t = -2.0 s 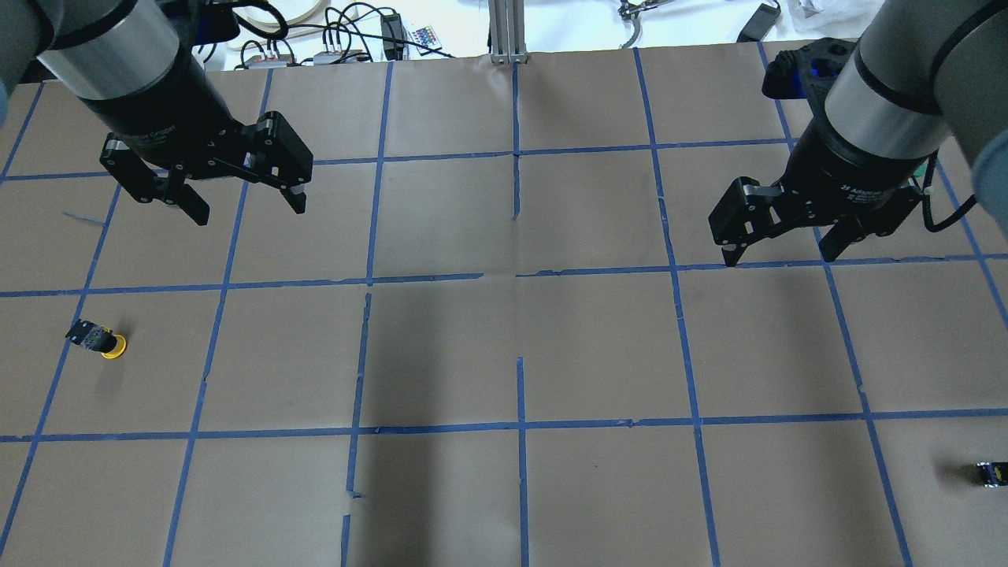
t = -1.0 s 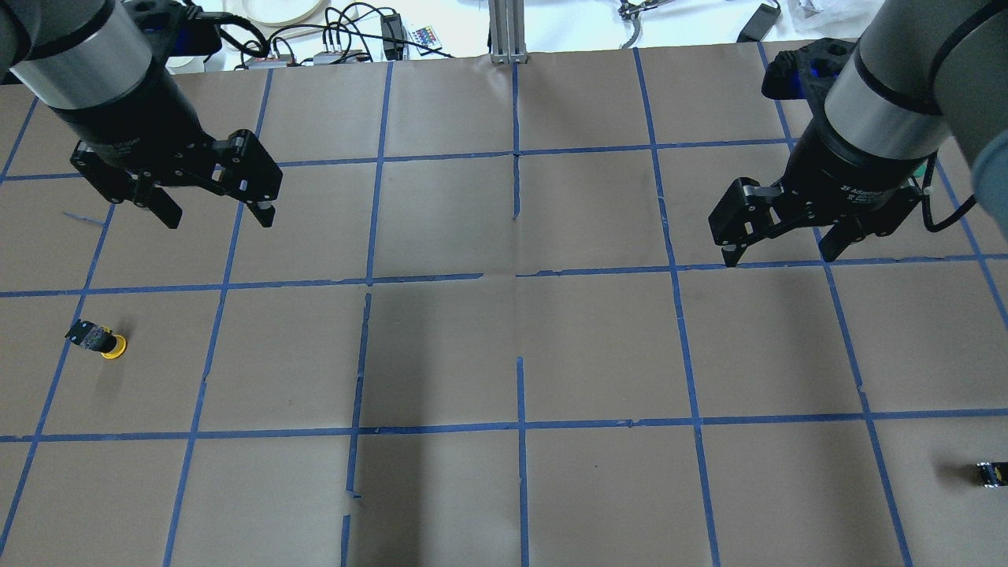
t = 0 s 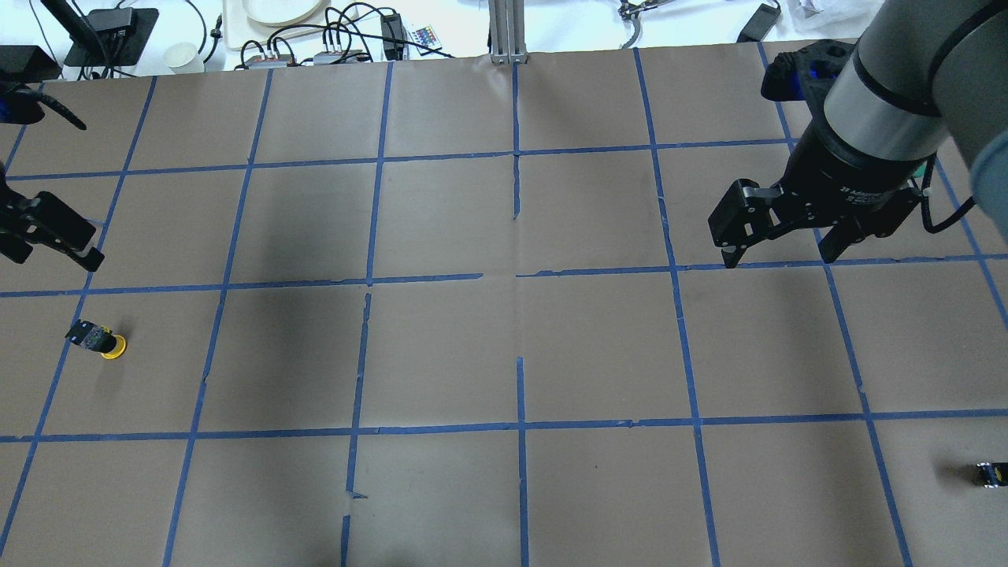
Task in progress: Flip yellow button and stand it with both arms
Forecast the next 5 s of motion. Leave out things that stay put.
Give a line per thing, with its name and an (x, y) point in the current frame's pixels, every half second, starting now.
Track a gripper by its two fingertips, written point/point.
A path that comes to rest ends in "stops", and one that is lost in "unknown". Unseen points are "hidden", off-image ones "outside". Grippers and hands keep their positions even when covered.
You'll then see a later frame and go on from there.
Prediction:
yellow push button: (98, 340) (98, 340) (98, 340) (98, 340) (98, 340) (98, 340) (98, 340) (98, 340) (110, 338) (225, 331) (370, 281)
robot's left gripper: (31, 257)/(98, 264) (5, 270)/(54, 293) (16, 295)/(58, 322) (42, 315)/(83, 340) (51, 317)/(90, 343) (63, 324)/(97, 347) (73, 330)/(96, 347) (77, 335)/(92, 343) (79, 331)/(93, 339) (199, 330)/(210, 334) (342, 282)/(355, 278)
robot's right gripper: (728, 259)/(817, 254) (728, 259)/(817, 254) (728, 259)/(817, 254) (727, 259)/(817, 254) (727, 259)/(817, 255) (727, 260)/(817, 255) (727, 259)/(816, 255) (731, 255)/(822, 251) (736, 263)/(829, 260) (726, 259)/(817, 276) (703, 227)/(772, 284)

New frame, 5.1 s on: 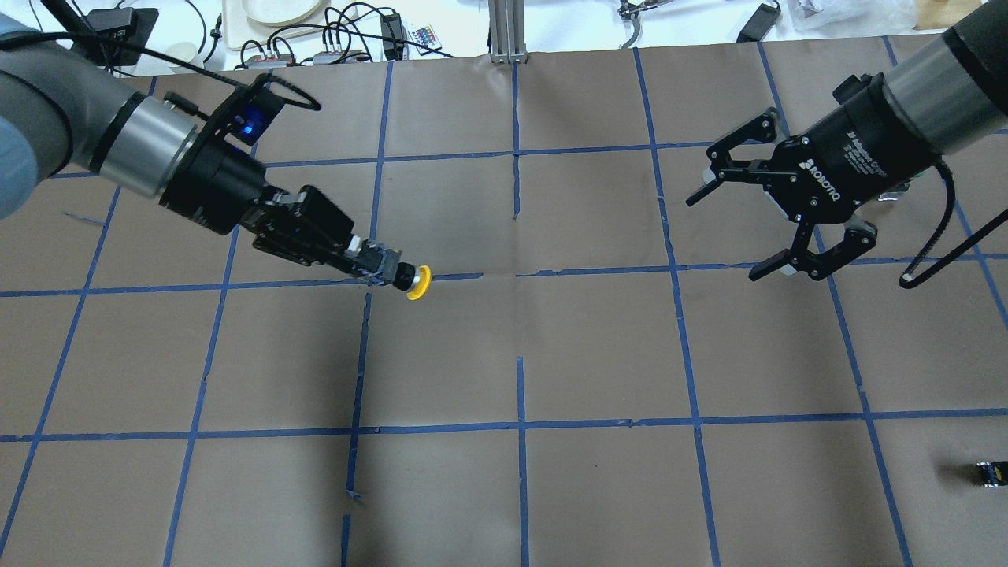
yellow push button: (391, 271) (512, 212) (585, 135) (605, 86) (607, 70) (608, 69) (608, 67) (608, 62) stops
robot's left gripper: (365, 272)/(379, 266) (514, 200)/(529, 178) (565, 142)/(574, 110) (570, 109)/(573, 73) (571, 97)/(573, 61) (571, 96)/(573, 59) (571, 94)/(573, 57) (572, 91)/(574, 54) stops
robot's right gripper: (696, 216)/(760, 279) (663, 161)/(698, 243) (671, 116)/(685, 201) (668, 97)/(678, 185) (666, 67)/(672, 167) (664, 46)/(664, 149) (659, 34)/(656, 136) (648, 29)/(644, 129) (629, 35)/(627, 136) (630, 11)/(624, 115) (628, 15)/(622, 113)

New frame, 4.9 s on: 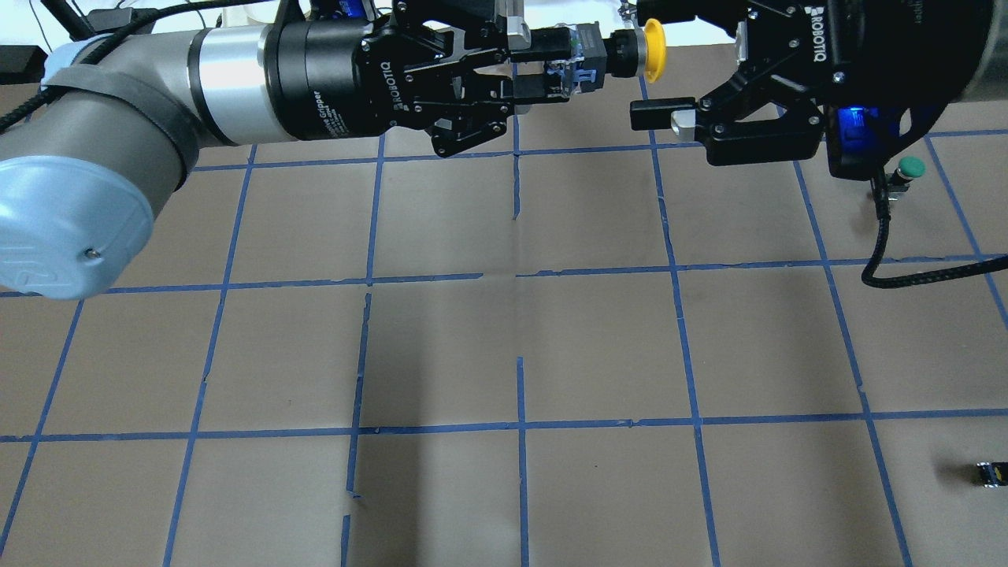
yellow push button: (610, 57) (610, 60) (606, 55) (606, 54) (627, 82) (661, 128) (798, 239) (884, 268) (910, 277) (936, 286) (943, 292)
robot's left gripper: (572, 85)/(574, 47) (572, 87)/(574, 50) (572, 89)/(574, 47) (554, 113)/(554, 4) (534, 121)/(545, 12) (509, 122)/(540, 34) (475, 159)/(529, 100) (368, 186)/(436, 152) (276, 181)/(355, 165) (221, 184)/(302, 168) (238, 188)/(322, 185)
robot's right gripper: (629, 15)/(622, 115) (615, 32)/(611, 81) (615, 25)/(610, 71) (616, 22)/(611, 67) (637, 45)/(635, 91) (681, 106)/(688, 148) (768, 211)/(798, 239) (863, 250)/(900, 257) (930, 269)/(962, 267) (944, 283)/(971, 280) (944, 283)/(969, 281)

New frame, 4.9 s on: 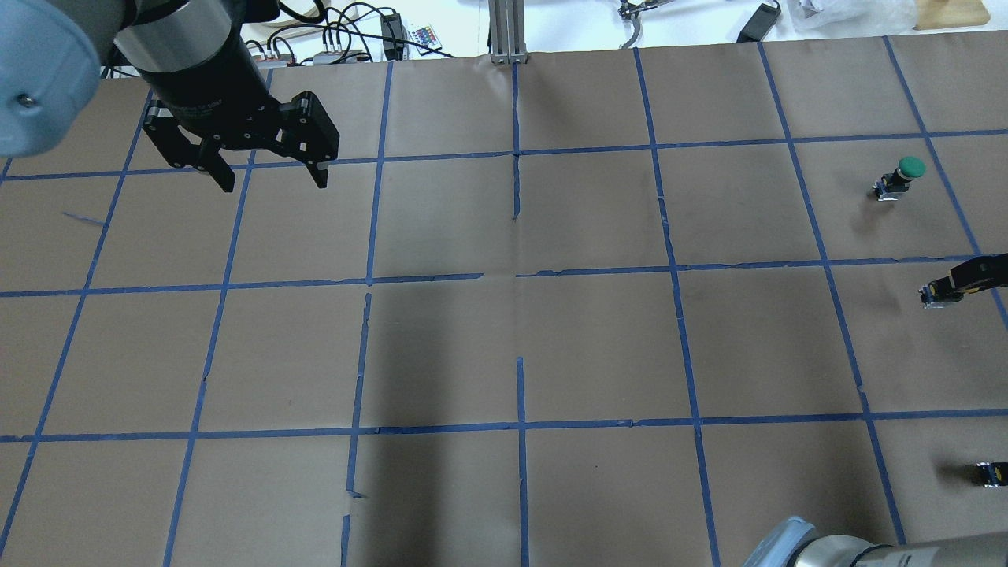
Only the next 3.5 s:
robot's right gripper: (945, 282)/(969, 280) (942, 288)/(966, 289) (936, 292)/(960, 293) (935, 295)/(959, 296) (930, 294)/(977, 296) (970, 279)/outside (924, 226)/(1006, 225) (774, 242)/(863, 241)

